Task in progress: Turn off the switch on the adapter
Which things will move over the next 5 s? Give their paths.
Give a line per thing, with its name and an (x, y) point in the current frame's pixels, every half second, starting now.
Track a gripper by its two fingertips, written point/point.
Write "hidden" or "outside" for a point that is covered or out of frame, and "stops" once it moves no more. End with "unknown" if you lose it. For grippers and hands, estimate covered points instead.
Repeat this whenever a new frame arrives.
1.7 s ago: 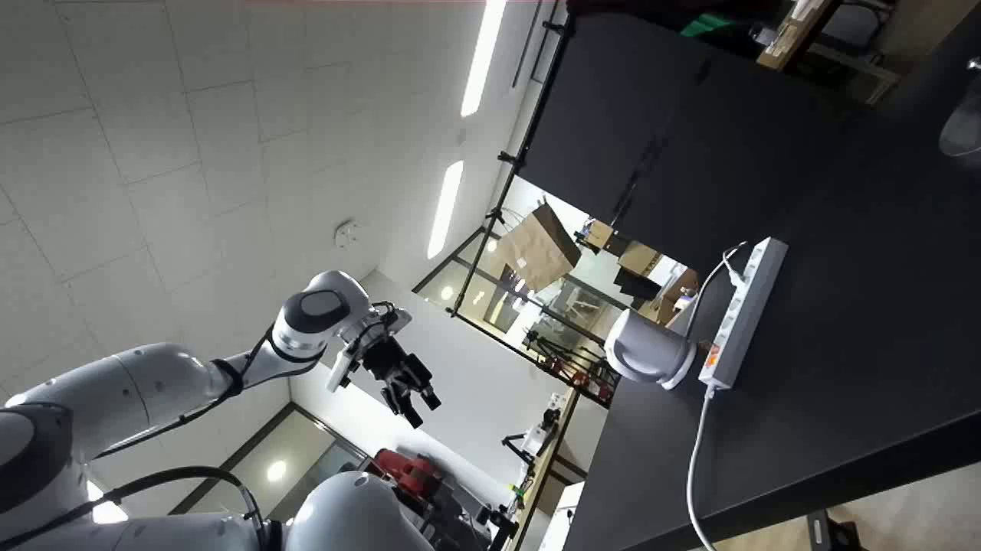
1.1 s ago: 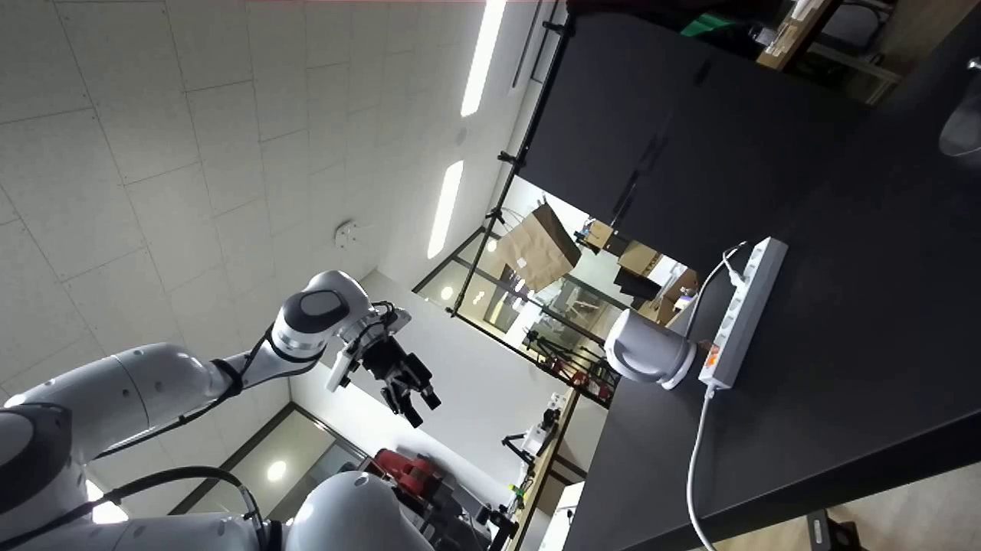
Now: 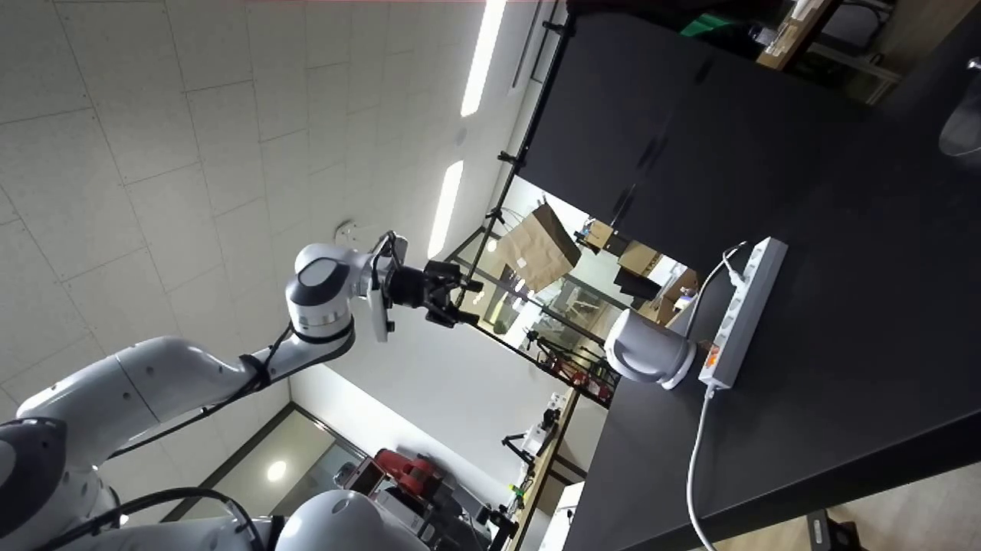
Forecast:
gripper: (481, 289)/(478, 320) (486, 269)/(483, 300) (486, 269)/(483, 300) (517, 260)/(511, 291) (589, 270)/(579, 294) (631, 294)/(626, 302) (638, 302)/(638, 302) (638, 302)/(638, 302) (652, 314)/(652, 314) (671, 327)/(671, 327) (692, 331)/(691, 331)

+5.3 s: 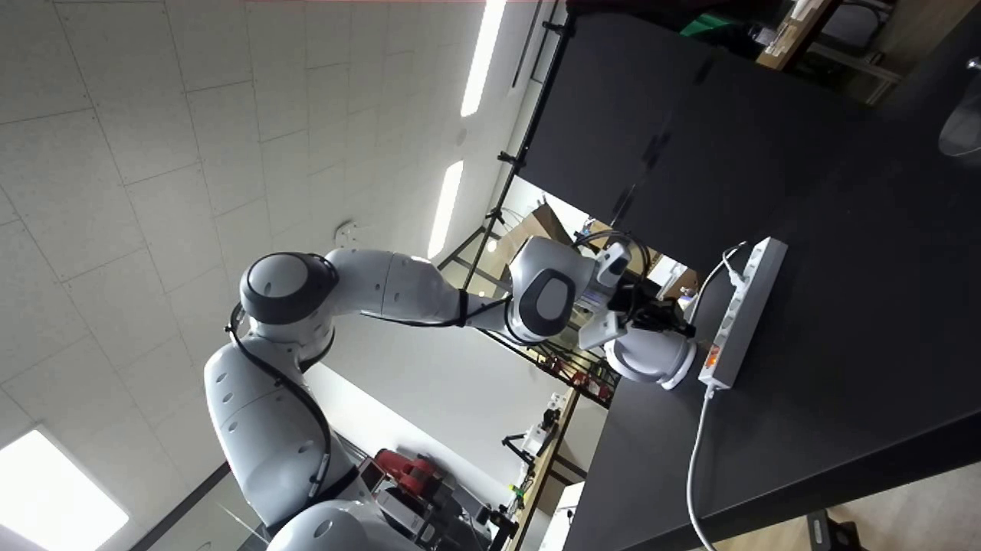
gripper: (695, 332)/(694, 332) (697, 337)/(696, 337) (700, 351)/(700, 351) (703, 360)/(703, 360) stops

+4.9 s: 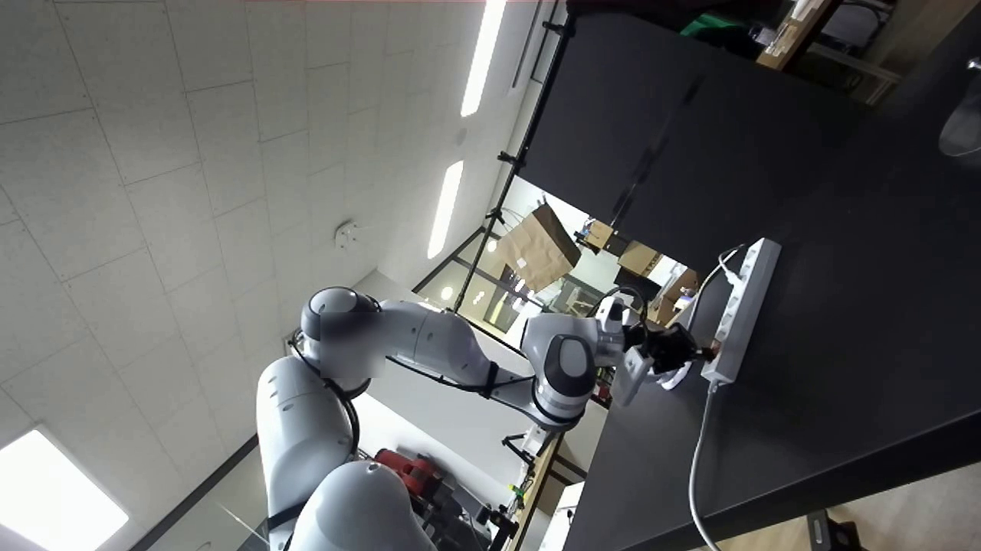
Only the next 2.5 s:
white power strip: (740, 311) (730, 328) stops
gripper: (711, 354)/(711, 354) (694, 374)/(694, 374) (674, 376)/(674, 376) (667, 370)/(661, 380) (662, 358)/(650, 382) (658, 354)/(645, 382)

